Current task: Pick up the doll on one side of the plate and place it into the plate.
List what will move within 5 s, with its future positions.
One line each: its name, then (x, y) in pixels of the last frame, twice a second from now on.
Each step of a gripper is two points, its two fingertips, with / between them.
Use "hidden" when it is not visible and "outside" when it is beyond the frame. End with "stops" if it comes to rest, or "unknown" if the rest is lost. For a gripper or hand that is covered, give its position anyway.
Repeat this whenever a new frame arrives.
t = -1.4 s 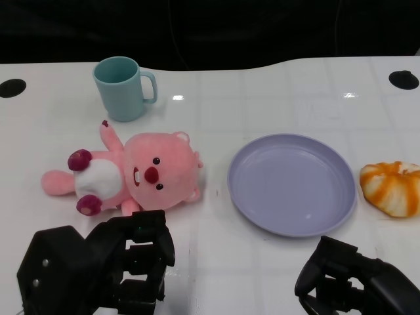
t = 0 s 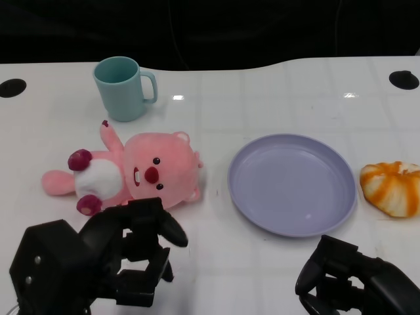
pink plush doll: (134, 173) (134, 173) (134, 173) (134, 173) (134, 173) (134, 171) (133, 167) (133, 165) (139, 163) (158, 160) (214, 155)
left gripper: (167, 249)/(185, 245) (176, 232)/(185, 184) (150, 213)/(155, 138) (126, 199)/(129, 117) (112, 202)/(121, 131) (108, 201)/(118, 142) (106, 197)/(115, 150) (106, 194)/(116, 150) (111, 189)/(125, 141) (128, 184)/(146, 132) (181, 179)/(199, 127)
right gripper: (301, 297)/(298, 293) (300, 297)/(297, 293) (303, 296)/(300, 292) (303, 296)/(301, 292) (303, 299)/(300, 295) (302, 302)/(298, 298) (301, 305)/(298, 301) (300, 306)/(297, 301) (297, 302)/(294, 298) (295, 301)/(292, 296) (292, 306)/(289, 301)

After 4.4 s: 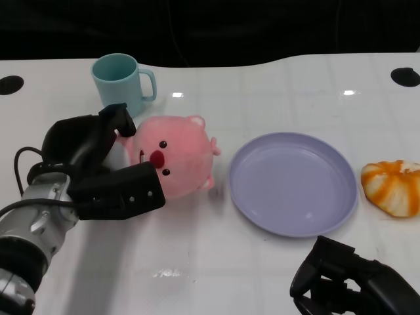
pink plush doll: (144, 161) (199, 156) (255, 152) (286, 161) (294, 177) stops
left gripper: (114, 186)/(131, 134) (167, 180)/(185, 129) (219, 174)/(239, 123) (249, 179)/(266, 133) (255, 180)/(287, 119) (253, 174)/(282, 99) (247, 184)/(264, 99) (229, 208)/(249, 141) (205, 231)/(223, 208) (183, 253)/(198, 268) (175, 266)/(188, 275)
right gripper: (295, 299)/(293, 295) (293, 304)/(290, 300) (291, 309)/(287, 305) (288, 314)/(285, 309) (290, 314)/(286, 313) (292, 314)/(288, 313) (295, 314)/(292, 310) (295, 312)/(292, 308) (295, 310)/(293, 306) (296, 309)/(293, 305) (297, 306)/(294, 302)

